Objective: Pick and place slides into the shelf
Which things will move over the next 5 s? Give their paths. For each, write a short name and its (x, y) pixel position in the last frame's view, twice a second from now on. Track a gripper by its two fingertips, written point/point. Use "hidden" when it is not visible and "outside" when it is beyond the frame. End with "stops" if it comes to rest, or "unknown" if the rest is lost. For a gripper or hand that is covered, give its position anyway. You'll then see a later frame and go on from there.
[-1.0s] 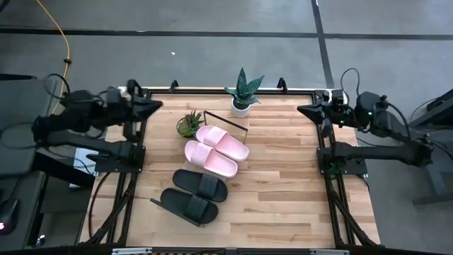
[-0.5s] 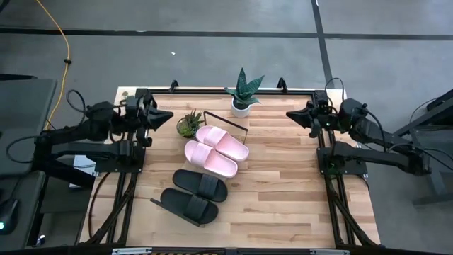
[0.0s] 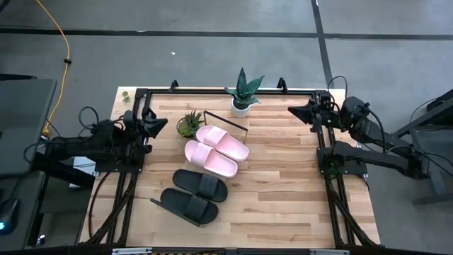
robot's left gripper: (168, 120)/(168, 120) (166, 123)/(166, 123) (170, 127)/(170, 127) (167, 124)/(167, 124) (176, 134)/(176, 134) (178, 144)/(178, 144) stops
robot's right gripper: (287, 109)/(287, 109) (288, 106)/(288, 106) (289, 105)/(289, 105) (289, 105)/(289, 105) (289, 107)/(289, 107) (291, 109)/(291, 109) (301, 110)/(301, 110) (298, 114)/(298, 114) (292, 123)/(292, 123) (288, 129)/(288, 129) (288, 135)/(288, 135)

